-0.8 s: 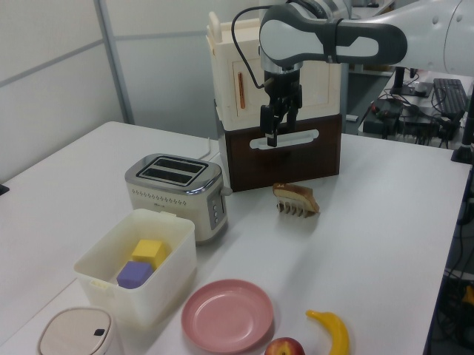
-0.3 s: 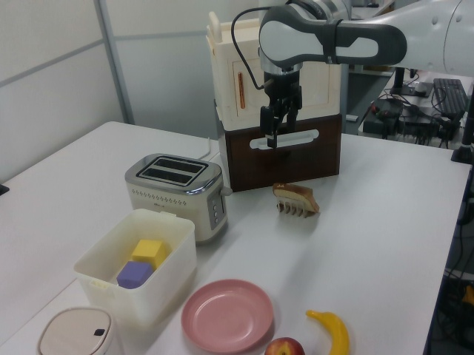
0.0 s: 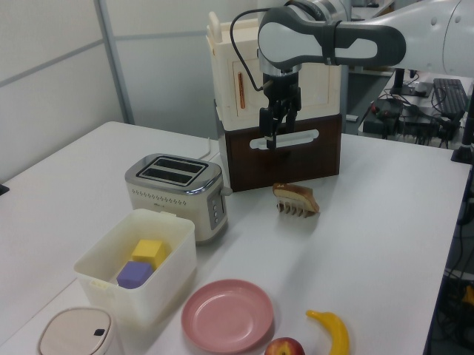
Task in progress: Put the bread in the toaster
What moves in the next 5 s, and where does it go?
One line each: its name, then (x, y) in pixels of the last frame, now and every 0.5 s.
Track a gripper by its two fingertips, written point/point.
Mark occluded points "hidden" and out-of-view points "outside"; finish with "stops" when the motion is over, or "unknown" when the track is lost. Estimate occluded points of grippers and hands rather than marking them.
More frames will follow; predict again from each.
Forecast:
slice of bread: (295, 199) (295, 199) (295, 199) (295, 199) (295, 199) (295, 199) (295, 199) (295, 199) (295, 198) (294, 187) (291, 171)
gripper: (290, 131)/(272, 148) (291, 132)/(277, 149) (297, 135)/(283, 151) (302, 149)/(289, 167) (302, 158)/(289, 178) (299, 166)/(288, 186) (296, 175)/(287, 194) (294, 186)/(290, 192) (292, 186)/(291, 188) (292, 173)/(292, 175) (292, 157)/(291, 159)

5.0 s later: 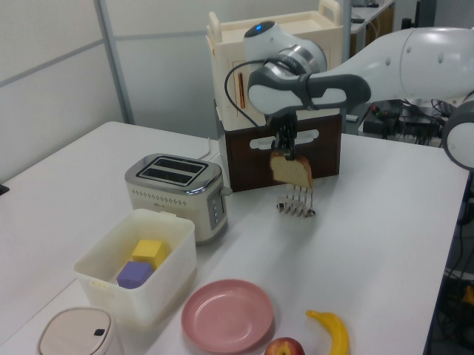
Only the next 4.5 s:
slice of bread: (291, 169) (286, 156) (262, 151) (226, 135) (195, 132) (183, 144) (184, 149) (180, 158) (173, 168) (173, 168)
gripper: (291, 156)/(290, 158) (289, 143)/(288, 145) (266, 137)/(264, 139) (233, 125)/(231, 126) (201, 119)/(198, 120) (191, 135)/(189, 136) (194, 145)/(192, 146) (201, 143)/(187, 148) (209, 135)/(185, 143) (232, 137)/(209, 146)

